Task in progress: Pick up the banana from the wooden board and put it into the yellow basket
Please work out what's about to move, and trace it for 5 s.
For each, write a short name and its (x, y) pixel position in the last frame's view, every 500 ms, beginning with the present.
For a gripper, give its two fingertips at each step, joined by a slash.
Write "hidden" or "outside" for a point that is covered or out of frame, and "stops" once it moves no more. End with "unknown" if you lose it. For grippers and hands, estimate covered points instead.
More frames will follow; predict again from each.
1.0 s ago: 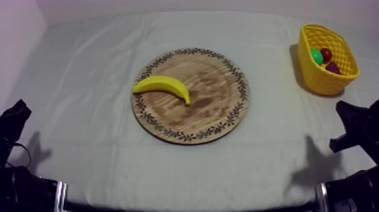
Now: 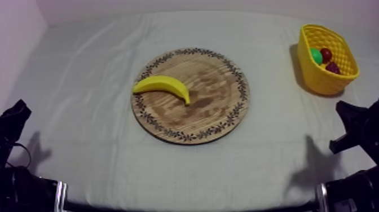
robot's right gripper: (334, 105)/(335, 105) (333, 106)/(333, 106) (343, 81)/(343, 81) (345, 21)/(345, 21) outside outside (210, 14)/(210, 14) (190, 43)/(204, 25) (171, 71)/(189, 44) (156, 86)/(174, 61) (155, 90)/(172, 67)

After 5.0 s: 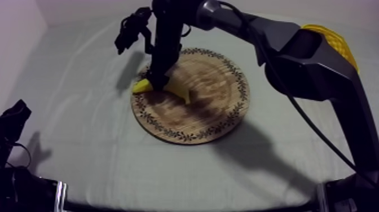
yellow banana: (163, 86) (163, 86) (163, 78) (201, 31) (274, 1) (321, 10) (328, 26) (324, 62) (323, 66) stops
robot's right gripper: (155, 90)/(172, 67) (163, 93)/(174, 77) (165, 85)/(172, 75) (199, 45)/(207, 37) (264, 7)/(275, 3) (310, 18)/(321, 18) (316, 27)/(334, 28) (324, 15)/(349, 17) (342, 21)/(350, 20) (353, 63)/(354, 63) (332, 109)/(332, 109)

